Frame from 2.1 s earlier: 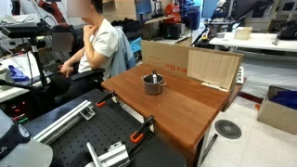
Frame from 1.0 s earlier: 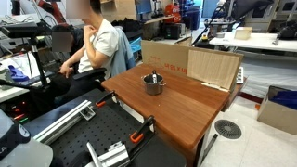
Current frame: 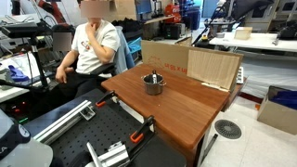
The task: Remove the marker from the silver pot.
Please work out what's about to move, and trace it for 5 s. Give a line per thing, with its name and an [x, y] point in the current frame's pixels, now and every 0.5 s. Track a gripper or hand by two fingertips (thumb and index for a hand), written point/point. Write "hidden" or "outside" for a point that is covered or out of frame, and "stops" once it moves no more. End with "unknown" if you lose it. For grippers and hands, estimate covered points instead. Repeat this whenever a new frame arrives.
human hand on the left: [66, 78]/[65, 83] [67, 79]/[66, 83] [66, 80]/[64, 84] [66, 78]/[66, 82] [69, 73]/[67, 80] [72, 69]/[68, 78] stops
gripper: outside outside outside/[120, 6] [169, 16]/[142, 30] [173, 35]/[150, 46] [171, 45]/[148, 53] [171, 45]/[148, 53] [165, 49]/[144, 56] [154, 59]/[135, 63] [158, 63]/[139, 64] [163, 73]/[144, 73]

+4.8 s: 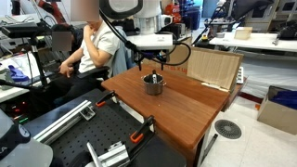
black and white marker: [155, 80] [155, 80] [155, 80] [155, 80] [154, 80] [153, 80] [154, 80] [154, 78] [156, 74] [155, 62] [149, 53]
gripper: [161, 69]/[142, 70] [164, 75]/[145, 75] [162, 71]/[144, 71] [164, 74]/[149, 74] [162, 75]/[152, 75] [165, 72]/[148, 72] [160, 72]/[150, 72] [156, 73]/[153, 73] [157, 69]/[154, 70] [158, 53]/[155, 54] [151, 43]/[148, 43]

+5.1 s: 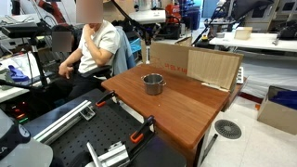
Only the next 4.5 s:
black and white marker: [148, 52] [142, 62] [140, 69] [140, 74] [139, 80] [141, 82] [143, 83] [144, 84] [142, 82] [141, 82]
gripper: [150, 44]/[147, 44] [144, 54]/[141, 54] [142, 64]/[139, 64] [142, 72]/[140, 72] [143, 76]/[140, 76] [148, 75]/[138, 73] [150, 71]/[137, 70] [151, 61]/[137, 60] [148, 48]/[133, 49] [148, 48]/[133, 50]

